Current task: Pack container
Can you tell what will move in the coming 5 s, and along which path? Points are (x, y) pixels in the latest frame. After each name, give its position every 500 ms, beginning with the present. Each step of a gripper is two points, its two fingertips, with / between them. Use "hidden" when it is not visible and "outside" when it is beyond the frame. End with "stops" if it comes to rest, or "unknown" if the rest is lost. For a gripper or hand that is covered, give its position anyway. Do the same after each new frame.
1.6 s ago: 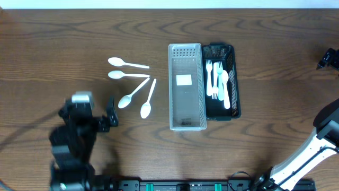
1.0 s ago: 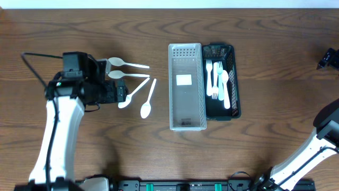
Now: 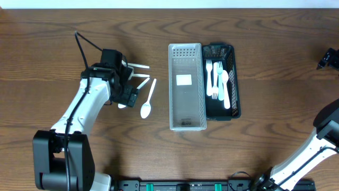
white plastic spoon: (133, 93) (133, 93) (133, 93) (133, 93) (133, 93) (133, 93) (133, 93) (133, 93) (133, 93) (133, 93) (132, 86)
robot's left gripper: (110, 91)/(132, 100) (114, 85)/(135, 97) (117, 87)/(136, 99) (121, 88)/(139, 100) (122, 87)/(140, 100) (121, 87)/(139, 100) (124, 88)/(141, 101) (125, 84)/(142, 97) (124, 86)/(142, 98) (129, 91)/(136, 95) (132, 93)/(133, 93)

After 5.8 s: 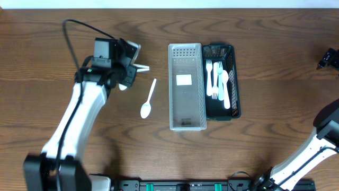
white plastic spoon: (130, 68) (156, 64) (183, 78) (191, 99) stops
robot's left gripper: (129, 67)/(130, 68) (164, 65)/(165, 65) (181, 76)/(184, 77) (168, 68)/(190, 70) (108, 85)/(136, 87) (113, 96)/(137, 101) (126, 92)/(147, 101) (129, 94)/(149, 104) (134, 95)/(154, 104) stops

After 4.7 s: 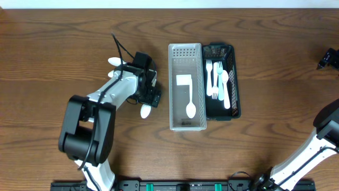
white plastic spoon: (148, 99) (148, 99) (146, 98) (146, 83) (160, 74) (173, 79) (181, 92) (184, 94) stops
robot's left gripper: (134, 96)/(155, 103) (135, 95)/(154, 102) (144, 99)/(145, 99) (145, 86)/(145, 86) (148, 62)/(148, 62) (176, 72)/(177, 72) (170, 71)/(186, 73) (117, 53)/(145, 56) (111, 66)/(136, 64) (121, 67)/(143, 55) (125, 68)/(137, 47)

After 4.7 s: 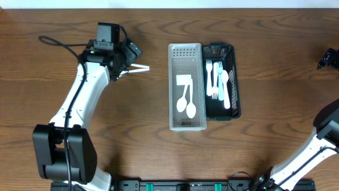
robot's left gripper: (118, 68)/(135, 51) (126, 64)/(137, 41) (121, 74)/(130, 53) (126, 58)/(126, 57) (127, 55)/(127, 54) (128, 62)/(128, 62) (127, 67)/(127, 67) (125, 68)/(126, 67) (127, 69)/(127, 68) (127, 68)/(127, 67) (128, 65)/(128, 64)

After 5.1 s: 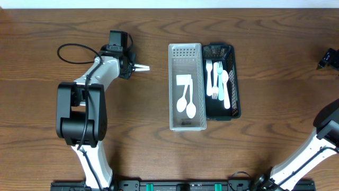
white plastic spoon: (129, 71) (129, 71) (129, 71) (128, 74) (126, 81) (125, 84) stops
robot's left gripper: (128, 66)/(128, 65) (128, 67)/(128, 67) (128, 69)/(128, 69) (125, 73)/(126, 72) (124, 84)/(124, 84) (117, 79)/(121, 74) (113, 90)/(120, 66) (119, 97)/(123, 75) (119, 95)/(124, 73) (121, 98)/(127, 76) (120, 99)/(127, 78)

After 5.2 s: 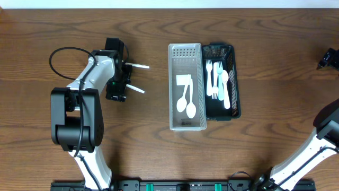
white plastic spoon: (125, 84) (125, 84) (125, 84) (125, 84) (125, 84) (125, 84) (124, 87) (124, 89) (123, 90) (120, 83) (156, 59)
robot's left gripper: (120, 100)/(127, 79) (119, 102)/(125, 80) (119, 102)/(125, 81) (119, 103)/(125, 83) (116, 98)/(124, 77) (118, 99)/(126, 80) (120, 98)/(125, 86) (123, 94)/(124, 90) (122, 90)/(122, 90) (120, 81)/(120, 81) (157, 58)/(158, 57)

